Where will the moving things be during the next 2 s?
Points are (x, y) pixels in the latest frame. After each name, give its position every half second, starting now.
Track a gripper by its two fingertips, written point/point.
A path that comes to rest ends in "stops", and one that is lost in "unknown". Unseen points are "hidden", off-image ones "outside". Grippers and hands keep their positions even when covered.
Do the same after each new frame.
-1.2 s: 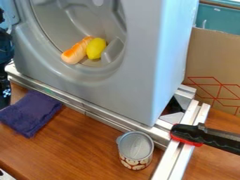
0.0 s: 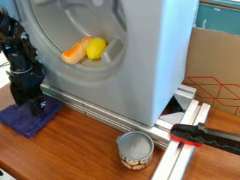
purple cloth: (30, 113) (30, 113) (27, 118) (19, 130) (11, 142)
black robot gripper: (20, 105)/(35, 115) (20, 110)/(36, 119) (17, 114)/(32, 122) (10, 117)/(20, 123) (3, 121)/(8, 125)

